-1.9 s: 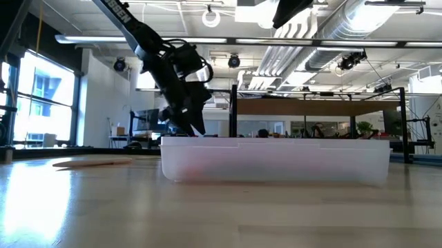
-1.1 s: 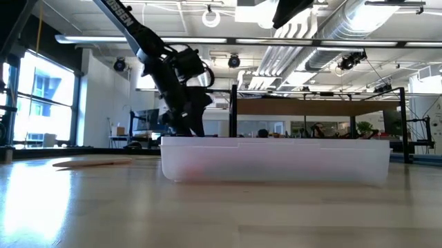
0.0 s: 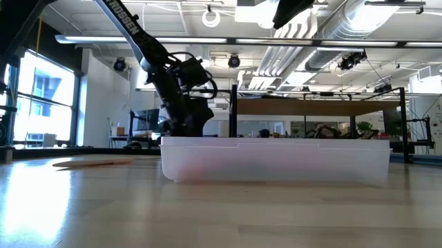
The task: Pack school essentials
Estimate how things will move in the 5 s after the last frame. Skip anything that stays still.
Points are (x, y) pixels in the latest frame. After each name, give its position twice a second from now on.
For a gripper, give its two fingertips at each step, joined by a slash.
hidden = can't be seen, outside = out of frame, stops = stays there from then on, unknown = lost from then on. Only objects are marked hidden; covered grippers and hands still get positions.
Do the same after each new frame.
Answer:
red-handled scissors: hidden hidden hidden hidden hidden (177, 147) (185, 111) (203, 56) (230, 33) (310, 104) (391, 175)
robot's left gripper: (191, 147)/(200, 147) (192, 153)/(201, 154) (186, 156)/(191, 157) (185, 156)/(187, 157) (187, 150)/(188, 151) (190, 139)/(190, 139) (195, 103)/(195, 103) (222, 34)/(222, 33) outside (271, 41)/(271, 41) (265, 51)/(265, 51)
robot's right gripper: (275, 23)/(276, 29) (275, 24)/(277, 29) (275, 24)/(277, 29) (275, 23)/(277, 29) (275, 23)/(277, 29) (275, 24)/(277, 29) (274, 24)/(277, 29) (279, 9)/(284, 13) (284, 3)/(288, 9) (286, 6)/(291, 11) (291, 9)/(295, 15)

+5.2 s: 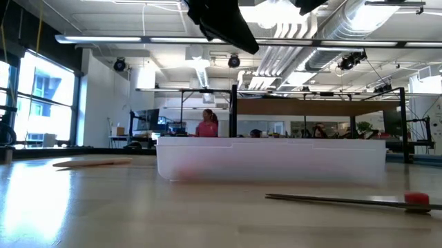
red-handled scissors: (423, 204) (423, 204) (423, 204) (423, 204) (423, 204) (423, 204) (423, 204) (423, 204) (423, 204) (423, 204) (407, 197)
robot's left gripper: (254, 48)/(255, 47) (210, 57)/(210, 57) (184, 69)/(184, 69) (183, 65)/(183, 64) stops
robot's right gripper: (298, 7)/(301, 16) (327, 13)/(326, 22) (410, 32)/(394, 43) outside outside outside outside outside outside outside outside

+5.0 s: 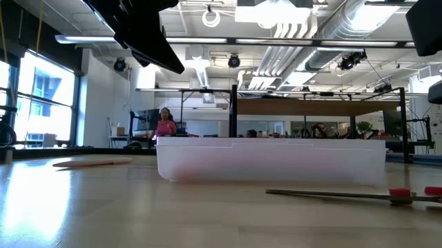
red-handled scissors: (407, 197) (439, 195) (349, 52) (303, 90) (285, 113) (288, 133) (298, 175) stops
robot's left gripper: (182, 66)/(182, 65) (174, 81)/(174, 81) (163, 91)/(163, 91) (149, 106)/(149, 106) (149, 101)/(149, 101) (149, 101)/(149, 101) (149, 101)/(149, 101) (146, 105)/(145, 103) (123, 118)/(125, 114) (110, 124)/(114, 124) (102, 139)/(108, 138)
robot's right gripper: outside outside (424, 66)/(420, 68) (319, 104)/(319, 104) (321, 129)/(320, 129) (318, 133)/(317, 133) (318, 133)/(313, 133) (310, 114)/(307, 114) (307, 92)/(305, 91) (308, 96)/(306, 95) (308, 96)/(307, 95)

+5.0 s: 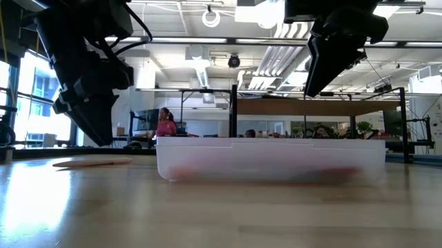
pale pink pen: (93, 163) (93, 163) (93, 163) (93, 163) (98, 159) (114, 147) (157, 103) (210, 52) (244, 74) (259, 92) (250, 108)
robot's left gripper: (102, 139)/(108, 138) (100, 150)/(106, 151) (97, 161)/(103, 162) (98, 163)/(99, 164) (99, 162)/(100, 162) (115, 149)/(115, 149) (165, 102)/(166, 102) (218, 36)/(218, 34) (255, 66)/(256, 64) (266, 87)/(266, 87) (254, 106)/(254, 105)
robot's right gripper: (308, 96)/(307, 95) (308, 96)/(306, 95) (308, 96)/(306, 95) (308, 96)/(306, 95) (308, 96)/(306, 95) (308, 96)/(306, 95) (300, 79)/(302, 77) (300, 55)/(303, 55) stops

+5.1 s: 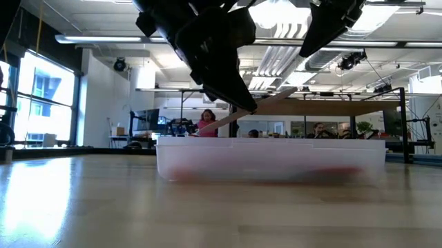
pale pink pen: (247, 111) (242, 177) (242, 177) (242, 177) (242, 177) (242, 177) (242, 177) (242, 177) (242, 177) (242, 177) (228, 177)
translucent plastic box: (271, 161) (271, 161) (271, 161) (271, 161) (271, 161) (271, 161) (271, 161) (270, 161) (270, 161) (269, 161) (256, 161)
robot's left gripper: (252, 107)/(252, 106) (252, 108)/(253, 105) (238, 106)/(238, 102) (229, 91)/(225, 84) (223, 127)/(221, 124) (220, 130)/(219, 128) (213, 148)/(211, 147) (212, 149)/(211, 147) (212, 151)/(211, 149) (202, 121)/(200, 119) (148, 134)/(144, 132)

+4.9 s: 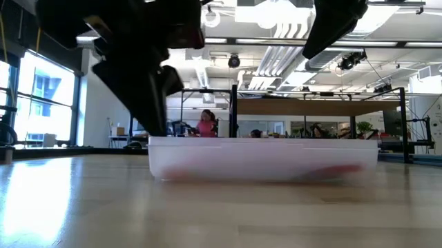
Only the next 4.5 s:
red-handled scissors: (298, 174) (268, 174) (272, 176) stops
pale pink pen: (235, 177) (202, 178) stops
translucent plastic box: (263, 161) (229, 161) stops
robot's left gripper: (161, 130)/(156, 128) (148, 109)/(143, 105) (121, 80)/(115, 77) (83, 116)/(77, 114) (106, 79)/(102, 76) (130, 77)/(128, 75) (144, 71)/(142, 68) (151, 65)/(149, 62) (160, 57)/(159, 53) (163, 54)/(162, 50)
robot's right gripper: (304, 57)/(306, 59) (301, 55)/(303, 58) (302, 53)/(304, 57) (314, 51)/(316, 64) (371, 56)/(369, 69) (427, 27)/(419, 52) outside outside outside outside

